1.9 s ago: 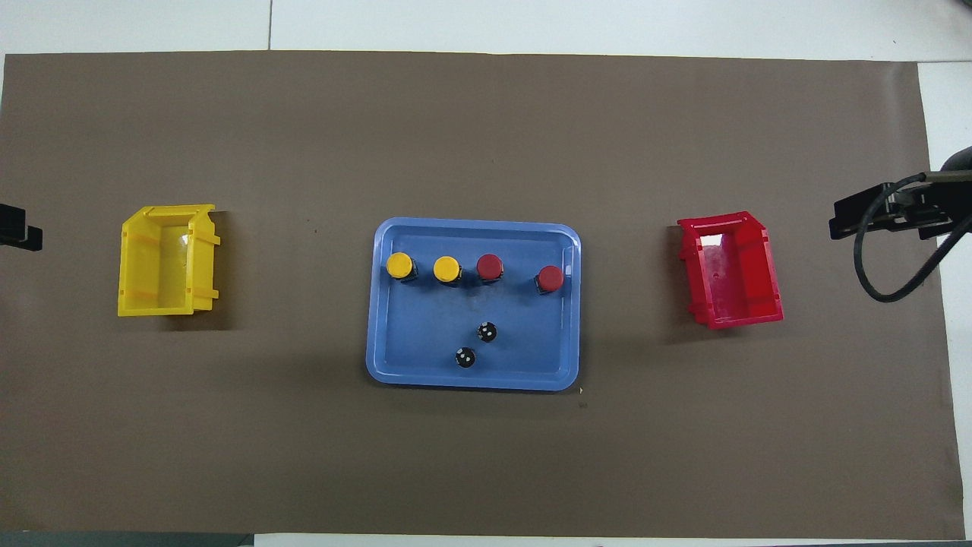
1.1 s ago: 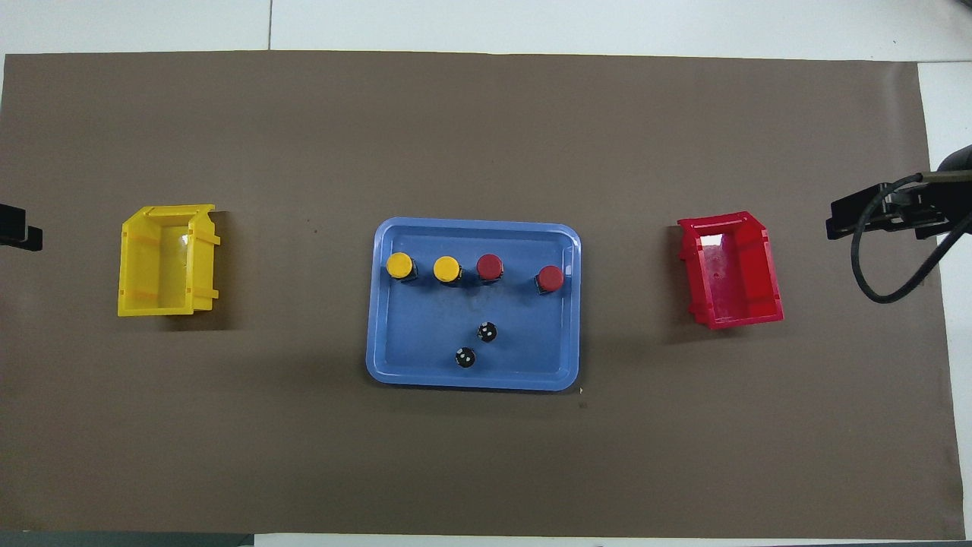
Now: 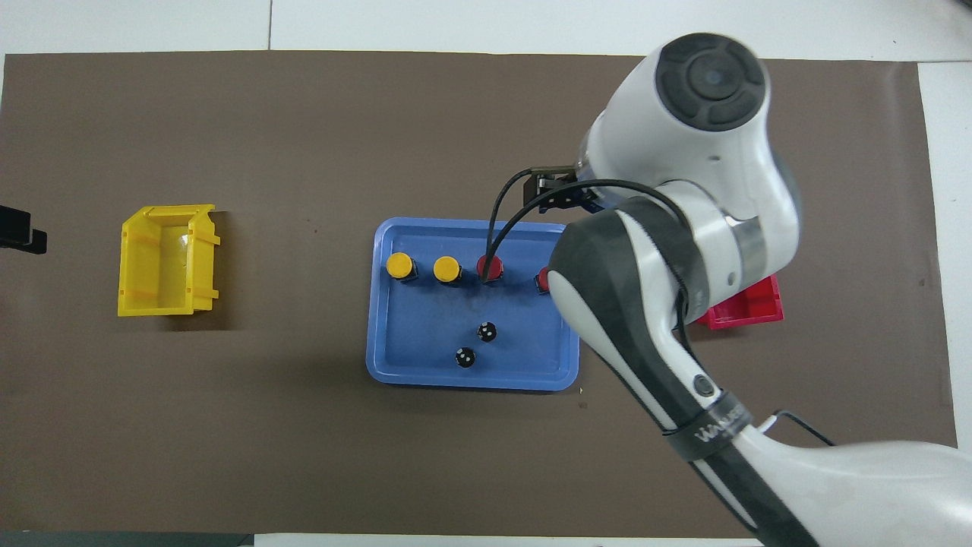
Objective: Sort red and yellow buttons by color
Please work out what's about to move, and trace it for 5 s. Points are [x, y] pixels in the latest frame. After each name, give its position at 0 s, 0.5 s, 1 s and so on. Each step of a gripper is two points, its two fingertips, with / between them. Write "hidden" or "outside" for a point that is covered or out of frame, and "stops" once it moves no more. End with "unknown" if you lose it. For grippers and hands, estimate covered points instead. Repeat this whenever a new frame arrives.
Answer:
red button: [550, 280] [550, 280] hidden hidden hidden [635, 228] hidden hidden hidden hidden hidden
robot's left gripper: [33, 242]/outside [45, 250]/outside [53, 263]/outside [56, 263]/outside [158, 234]/[77, 233] [356, 240]/[290, 244] [404, 248]/[348, 252] [411, 257]/[359, 260] [420, 261]/[369, 265] [412, 260]/[382, 263] [411, 259]/[383, 261]
robot's right gripper: [588, 217]/[525, 217] [582, 254]/[525, 255] [567, 269]/[521, 272] [564, 273]/[528, 276] [561, 271]/[537, 273] [677, 221]/[648, 224] [773, 229]/[746, 235] [755, 257]/[730, 261] [745, 280]/[721, 283] [744, 290]/[721, 294] [754, 287]/[722, 293]

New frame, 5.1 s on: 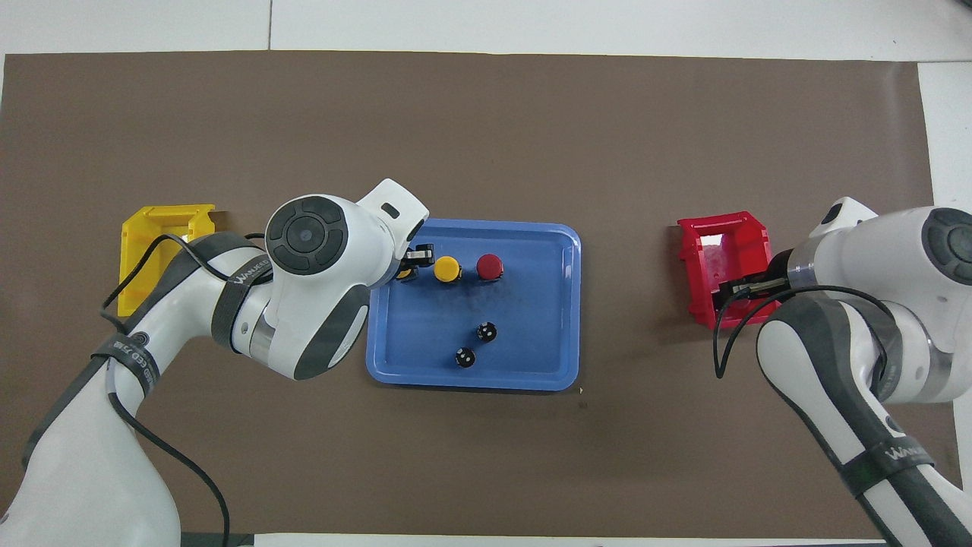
yellow button: [399, 266] hidden [279, 240] [136, 241] [156, 270] [163, 280] [163, 282] [163, 283] hidden hidden [163, 283]
robot's left gripper: [411, 259]/[383, 262] [412, 261]/[387, 264] [277, 222]/[247, 223] [124, 240]/[97, 240] [159, 267]/[133, 267] [171, 282]/[147, 281] [173, 281]/[143, 280] [159, 258]/[115, 257] [315, 236]/[256, 246] [439, 249]/[387, 264] [464, 260]/[420, 273]
robot's right gripper: [759, 282]/[726, 288] [743, 242]/[702, 249] [658, 231]/[616, 233] [511, 250]/[472, 250] [513, 249]/[476, 249] [513, 254]/[476, 254] [509, 259]/[473, 260] [504, 262]/[479, 262] [549, 236]/[522, 236] [750, 203]/[720, 207] [750, 214]/[724, 219]

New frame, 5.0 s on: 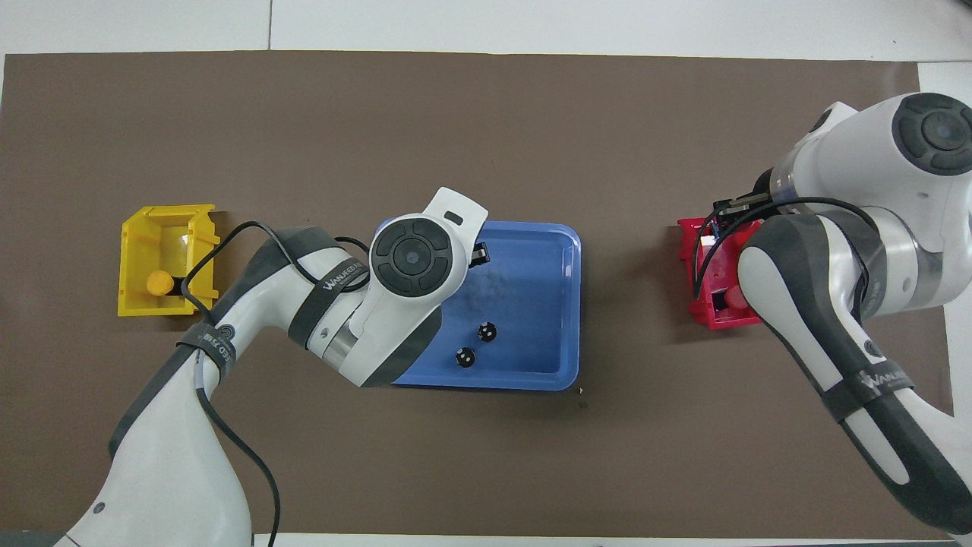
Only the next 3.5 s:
yellow button: hidden hidden [345, 228] [225, 213] [157, 216] [161, 229] stops
robot's left gripper: [464, 259]/[418, 273] [453, 255]/[429, 263] [394, 227]/[368, 234] [200, 190]/[172, 191] [151, 204]/[123, 207] [165, 216]/[139, 220] [165, 221]/[140, 226] [172, 219]/[138, 227]
robot's right gripper: [750, 213]/[723, 218] [748, 234]/[723, 239] [740, 244]/[716, 249] [744, 248]/[712, 255] [764, 238]/[722, 246] [816, 218]/[750, 232] [893, 209]/[813, 221] [940, 212]/[860, 217]

